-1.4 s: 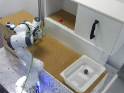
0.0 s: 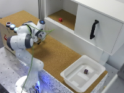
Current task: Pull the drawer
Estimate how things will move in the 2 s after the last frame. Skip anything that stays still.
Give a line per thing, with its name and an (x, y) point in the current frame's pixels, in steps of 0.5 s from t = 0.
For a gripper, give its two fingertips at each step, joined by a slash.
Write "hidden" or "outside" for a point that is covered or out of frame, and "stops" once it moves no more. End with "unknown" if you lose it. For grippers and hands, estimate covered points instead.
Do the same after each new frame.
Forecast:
wooden drawer with black handle: (25, 36) (30, 39) (33, 41) stops
gripper: (39, 37)/(38, 36) (44, 41)/(43, 39) (48, 43)/(47, 42) (52, 42)/(47, 39) (52, 39)/(46, 36)

